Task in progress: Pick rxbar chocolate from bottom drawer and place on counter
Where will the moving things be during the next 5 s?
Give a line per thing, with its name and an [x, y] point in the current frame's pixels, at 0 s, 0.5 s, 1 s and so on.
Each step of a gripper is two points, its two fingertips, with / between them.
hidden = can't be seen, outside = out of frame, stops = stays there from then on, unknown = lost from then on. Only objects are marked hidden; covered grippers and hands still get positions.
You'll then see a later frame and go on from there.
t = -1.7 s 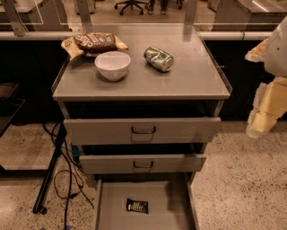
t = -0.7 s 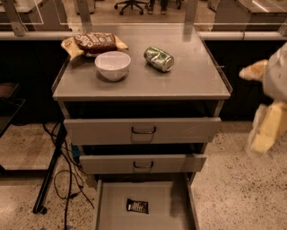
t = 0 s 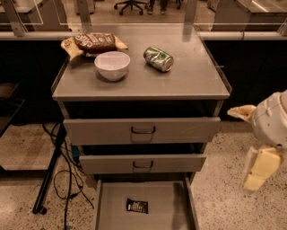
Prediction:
robot gripper: [228, 112]/[245, 190] [222, 124]/[238, 201] [219, 135]/[231, 208] [217, 144]/[225, 215] [214, 154]/[216, 224] [208, 156]/[208, 224] [202, 158]/[200, 224] [190, 159]/[186, 220] [178, 160]/[173, 216] [172, 169]/[167, 223] [167, 175]/[162, 225]

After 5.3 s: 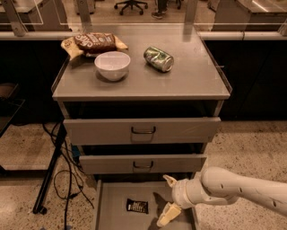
robot gripper: [164, 176]/[159, 225] [161, 177]/[156, 223] [158, 177]/[152, 221] [155, 181]/[149, 222] [152, 189]/[144, 228] [149, 191]/[142, 228] [148, 189]/[141, 228] [148, 188]/[140, 228] [147, 184]/[138, 223] [146, 179]/[137, 219] [145, 180]/[137, 220]

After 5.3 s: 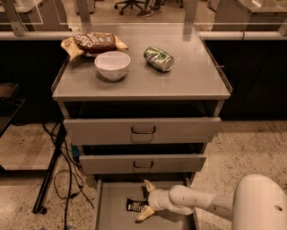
robot gripper: [145, 181]/[137, 220] [144, 185]/[137, 225] [143, 186]/[137, 227] [143, 188]/[137, 228] [143, 190]/[137, 228] [143, 190]/[137, 226] [145, 190]/[138, 226] [143, 194]/[137, 221] [141, 198]/[136, 216] [139, 201]/[136, 214] [139, 201]/[136, 214]

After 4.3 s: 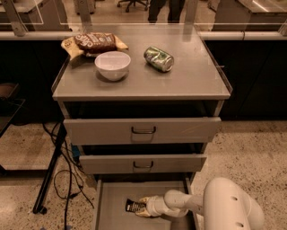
black rxbar chocolate bar: [136, 207] [136, 208] [136, 208] [136, 208] [138, 205] [141, 202] [143, 198] [146, 193] [150, 193] [152, 193] [153, 190]
robot gripper: [139, 201]/[136, 213] [139, 201]/[136, 214] [139, 201]/[136, 214] [139, 201]/[136, 214] [141, 198]/[139, 212] [144, 195]/[142, 209] [145, 190]/[144, 205] [148, 185]/[147, 201] [151, 184]/[150, 201] [153, 184]/[152, 203] [154, 182]/[154, 201]

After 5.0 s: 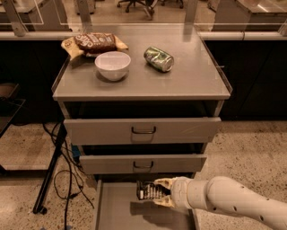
black rxbar chocolate bar: [153, 190] [157, 183] [160, 175] [163, 165] [166, 149] [170, 131] [176, 117] [178, 107] [177, 96] [179, 86] [180, 76]
robot gripper: [154, 182]/[154, 201] [157, 174]/[157, 193] [160, 165]/[161, 184] [163, 154]/[164, 174] [165, 139]/[167, 158] [170, 121]/[172, 141] [176, 106]/[178, 126] [178, 94]/[180, 116] [179, 83]/[181, 105] [181, 73]/[183, 95] [182, 63]/[184, 84]

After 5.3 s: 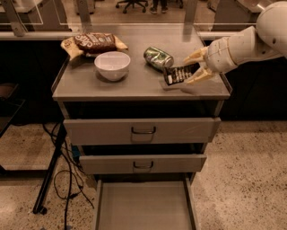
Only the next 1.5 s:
black rxbar chocolate bar: [182, 74] [181, 72] [180, 77] [180, 83]
robot gripper: [184, 62]/[186, 82] [184, 60]/[185, 80] [184, 50]/[190, 88] [185, 40]/[195, 97]

